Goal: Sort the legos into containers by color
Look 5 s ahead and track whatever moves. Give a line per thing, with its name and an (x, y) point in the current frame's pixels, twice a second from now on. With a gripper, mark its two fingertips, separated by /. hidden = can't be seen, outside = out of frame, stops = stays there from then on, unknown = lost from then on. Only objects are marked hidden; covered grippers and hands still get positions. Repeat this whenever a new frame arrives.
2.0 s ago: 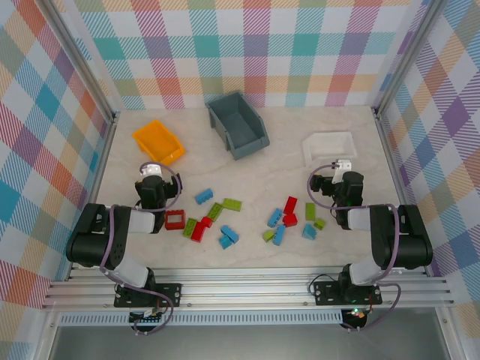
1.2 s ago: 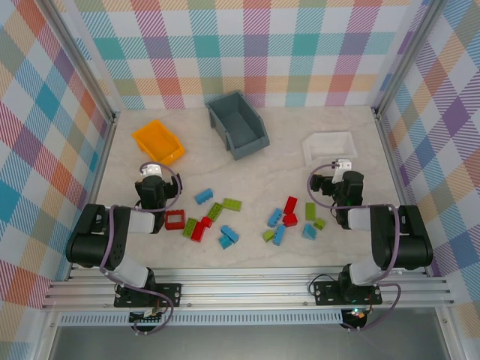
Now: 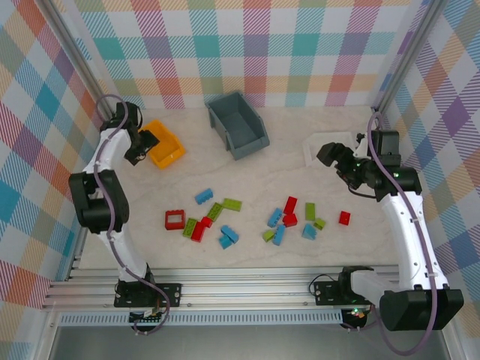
orange bin: (159, 142) (159, 142) (174, 142) (194, 142) (199, 142) (203, 141) (210, 151) stops
grey bin: (238, 125) (238, 125) (238, 125) (238, 126) (240, 128) (242, 130) (246, 139) stops
white bin: (329, 148) (329, 148) (329, 148) (323, 146) (306, 148) (288, 149) (287, 160) (291, 159) stops
robot's left gripper: (139, 158)/(152, 146) (145, 157)/(153, 150) (162, 151)/(163, 151) (181, 149)/(182, 148) (183, 142)/(184, 141) (191, 142)/(192, 142) (197, 154)/(198, 154) (194, 155)/(199, 155) (180, 148)/(198, 144) (249, 203)/(269, 205) (263, 210)/(283, 213)
robot's right gripper: (320, 155)/(337, 170) (319, 157)/(336, 175) (335, 150)/(347, 168) (334, 151)/(340, 157) (307, 131)/(311, 133) (286, 136)/(289, 137) (296, 160)/(299, 161) (299, 152)/(307, 153) (317, 142)/(337, 148) (340, 203)/(358, 219) (334, 209)/(347, 220)

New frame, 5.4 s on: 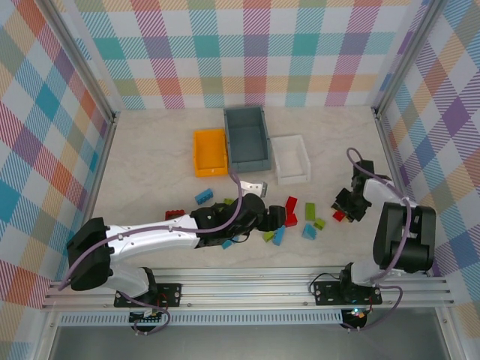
small red brick: (340, 214) (295, 166) (289, 161) (286, 155) stops
long blue brick: (203, 196) (203, 196) (203, 196) hidden hidden (205, 181) (208, 157) (212, 155) (215, 158) stops
robot's left gripper: (263, 209)/(282, 211) (231, 198)/(252, 197) (189, 206)/(211, 201) (188, 200)/(207, 201) (197, 193)/(211, 198) (204, 183)/(209, 185) (207, 145)/(212, 145) (203, 151)/(213, 151) (197, 141)/(211, 139) (179, 193)/(196, 186) (169, 213)/(184, 204)
robot's right gripper: (336, 210)/(342, 215) (291, 161)/(299, 164) (284, 157)/(299, 161) (260, 192)/(277, 188) (257, 208)/(273, 203) (259, 205)/(274, 202) (248, 180)/(264, 177) (247, 179)/(264, 176) (247, 192)/(264, 186) (235, 213)/(249, 200) (232, 211)/(240, 201)

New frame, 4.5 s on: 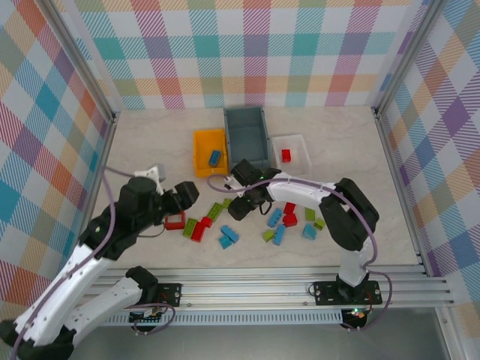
long green brick: (232, 204) (232, 204) (245, 164) (250, 150) (249, 154) stops
long green brick: (215, 211) (215, 211) (215, 211) (215, 211) (215, 211) (216, 211) (216, 210) (229, 188) hidden (238, 153) (240, 153)
robot's left gripper: (178, 194)/(196, 187) (169, 213)/(184, 205) (176, 211)/(191, 202) (179, 206)/(196, 198) (185, 208)/(203, 201) (198, 209)/(220, 210) (210, 209)/(222, 213) (237, 166)/(244, 168) (243, 148)/(251, 149) (243, 143)/(258, 143) (247, 146)/(266, 148)
robot's right gripper: (235, 213)/(248, 200) (232, 211)/(240, 202) (247, 180)/(254, 176) (246, 154)/(256, 153) (246, 144)/(259, 144) (255, 199)/(272, 192) (257, 205)/(274, 201) (268, 197)/(285, 195) (290, 189)/(308, 193) (287, 204)/(304, 209) (286, 202)/(296, 205)

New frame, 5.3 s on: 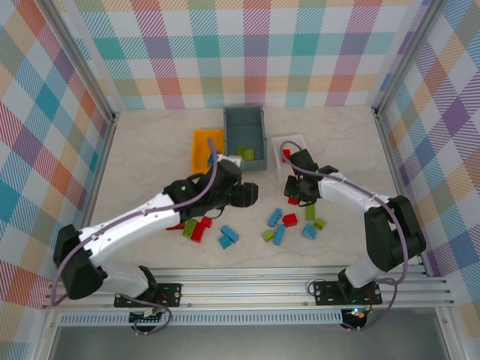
long red brick: (294, 196) (293, 168) stops
long blue brick: (229, 234) (229, 234) (229, 234) (229, 234) (231, 233) (232, 218) (215, 158) (213, 150) (215, 155) (217, 160) (217, 160)
robot's left gripper: (235, 187)/(254, 190) (219, 213)/(237, 213) (214, 230)/(231, 225) (216, 234)/(234, 225) (227, 228)/(236, 224) (232, 213)/(236, 211) (206, 143)/(209, 140) (205, 147)/(216, 143) (192, 158)/(208, 152) (135, 234)/(147, 224) (137, 243)/(150, 233)
robot's right gripper: (290, 191)/(298, 193) (288, 151)/(298, 154) (276, 155)/(293, 155) (261, 223)/(272, 213) (258, 224)/(269, 216) (258, 221)/(269, 214) (242, 199)/(259, 191) (242, 195)/(260, 189) (225, 205)/(242, 198) (177, 210)/(190, 207) (177, 217)/(188, 215)

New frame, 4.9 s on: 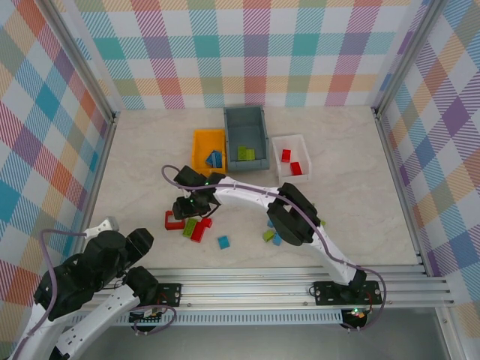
red window frame brick: (175, 220) (177, 218) (207, 178) (281, 149) (290, 156) stops
robot's left gripper: (136, 244)/(149, 234) (139, 244)/(151, 234) (169, 226)/(182, 218) (247, 184)/(262, 180) (254, 184)/(269, 182) (263, 202)/(279, 203) (269, 216)/(283, 220) (268, 212)/(274, 214) (209, 156)/(216, 155) (203, 150)/(214, 148) (217, 156)/(233, 156)
robot's right gripper: (178, 216)/(189, 214) (181, 217)/(187, 216) (215, 178)/(218, 177) (301, 149)/(305, 149) (296, 151)/(306, 151) (300, 148)/(317, 151) (302, 219)/(318, 223) (296, 219)/(309, 223) (255, 209)/(269, 206) (259, 200)/(276, 199) (280, 214)/(300, 226)

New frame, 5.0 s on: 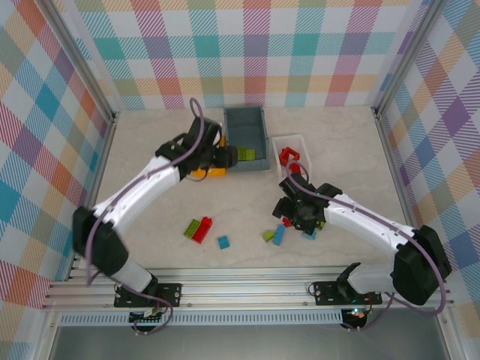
small red brick: (289, 220) (289, 220) (290, 210) (295, 209) (295, 209) (295, 209) (295, 199) (292, 154) (288, 153) stops
robot's left gripper: (216, 155)/(233, 156) (242, 220)/(257, 227) (243, 216)/(258, 221) (242, 197)/(258, 200) (240, 202)/(257, 205) (239, 202)/(256, 204) (239, 202)/(256, 204) (243, 189)/(260, 191) (230, 192)/(248, 193) (170, 229)/(193, 217) (180, 237)/(199, 217)
robot's right gripper: (280, 214)/(300, 226) (279, 212)/(291, 226) (285, 201)/(289, 205) (288, 152)/(294, 156) (284, 200)/(303, 200) (288, 207)/(302, 205) (291, 205)/(299, 203) (288, 142)/(297, 143) (285, 143)/(299, 143) (239, 221)/(253, 211) (222, 245)/(236, 232)

